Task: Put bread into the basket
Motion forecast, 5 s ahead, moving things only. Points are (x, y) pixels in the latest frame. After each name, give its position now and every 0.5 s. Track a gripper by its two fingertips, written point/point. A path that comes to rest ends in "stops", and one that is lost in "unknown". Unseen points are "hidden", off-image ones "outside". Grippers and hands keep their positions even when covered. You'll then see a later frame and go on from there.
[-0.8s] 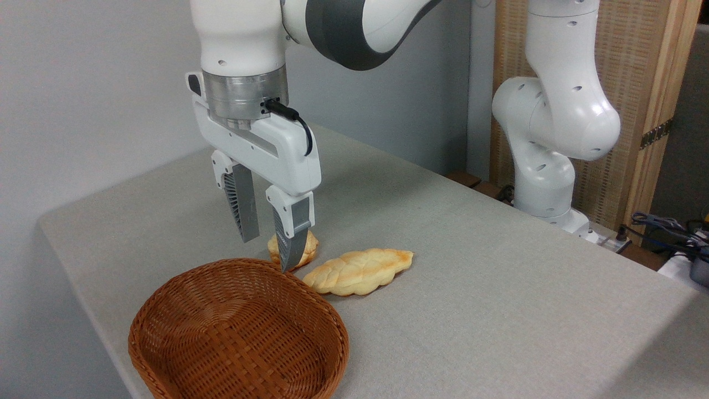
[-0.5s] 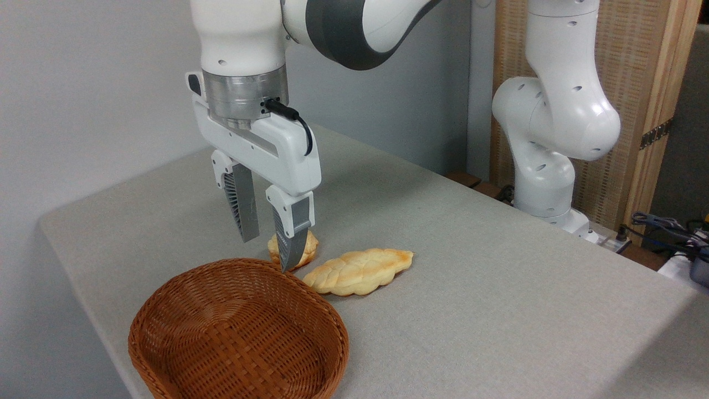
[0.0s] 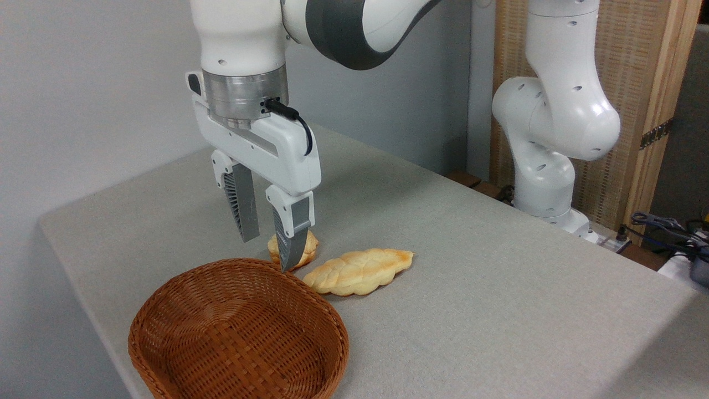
round bread roll: (292, 249) (292, 249) (292, 249) (292, 249) (292, 249) (292, 249) (292, 249) (288, 247) (284, 244) (269, 251) (239, 273)
robot gripper: (249, 238)/(288, 268) (249, 238)/(288, 268) (249, 238)/(288, 268) (249, 238)/(288, 268) (255, 235)/(290, 264) (268, 228)/(296, 255) (278, 222)/(299, 247) (279, 226)/(295, 247) (279, 230)/(291, 247) (266, 241)/(278, 257) (235, 261)/(252, 280)

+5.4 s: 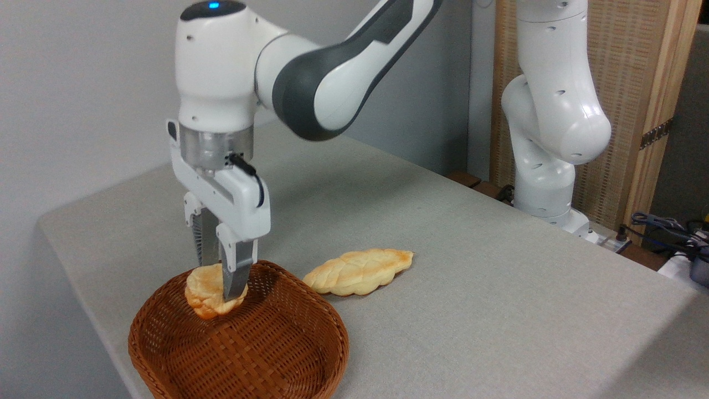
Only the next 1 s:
round bread roll: (215, 290) (209, 296) (213, 321)

